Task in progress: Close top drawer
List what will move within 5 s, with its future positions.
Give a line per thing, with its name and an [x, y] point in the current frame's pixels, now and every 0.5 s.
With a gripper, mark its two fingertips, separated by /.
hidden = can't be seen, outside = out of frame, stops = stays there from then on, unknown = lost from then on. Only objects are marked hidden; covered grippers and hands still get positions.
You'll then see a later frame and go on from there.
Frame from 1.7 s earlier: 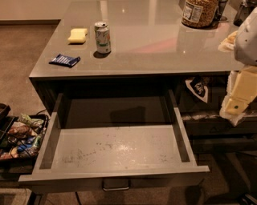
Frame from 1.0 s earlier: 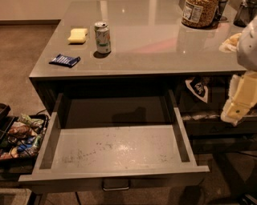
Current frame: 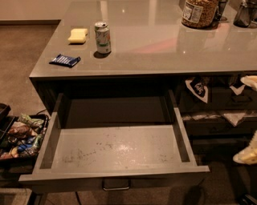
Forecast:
robot gripper: [242, 79]/[235, 159] [240, 77]/[233, 157] [230, 87]/[226, 167] [217, 105]/[218, 183] [204, 123]/[209, 199] [200, 139]/[205, 203] [196, 152]/[200, 203] [192, 160]/[195, 203] [186, 175]/[191, 203] [187, 186]/[188, 196] [184, 192]/[184, 196]

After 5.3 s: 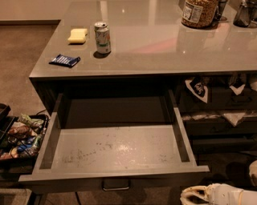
gray drawer with metal handle: [115, 135] [115, 135] [115, 135] [115, 135] [115, 135] [115, 134] [115, 129] [115, 124] [115, 116] [115, 105] [115, 104]
robot gripper: [182, 195]/[181, 198] [173, 187]/[172, 190] [165, 176]/[165, 179] [164, 179]/[164, 182] [162, 182]/[162, 184] [160, 181]/[160, 184] [156, 175]/[155, 178] [152, 167]/[152, 169] [148, 154]/[148, 157] [143, 143]/[143, 146] [142, 142]/[142, 145]

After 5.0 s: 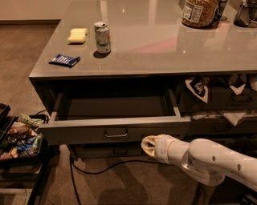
gray drawer with metal handle: [115, 104] [115, 101] [115, 98] [115, 95] [115, 94] [116, 92] [116, 90] [116, 87] stops
robot gripper: [142, 142]/[142, 145] [141, 136]/[141, 139] [140, 130]/[140, 133] [139, 125]/[139, 127] [139, 120]/[139, 123] [137, 116]/[137, 119] [136, 113]/[135, 115] [135, 109]/[134, 111] [134, 106]/[134, 109] [136, 108]/[135, 111] [142, 113]/[142, 116]

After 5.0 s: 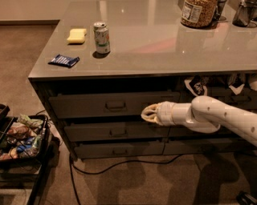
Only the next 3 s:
robot gripper: [142, 113]/[142, 116] [145, 128]/[144, 131] [147, 144]/[147, 147] [150, 157]/[149, 159] [152, 164]/[152, 167] [152, 164]/[151, 166] [156, 152]/[148, 177]

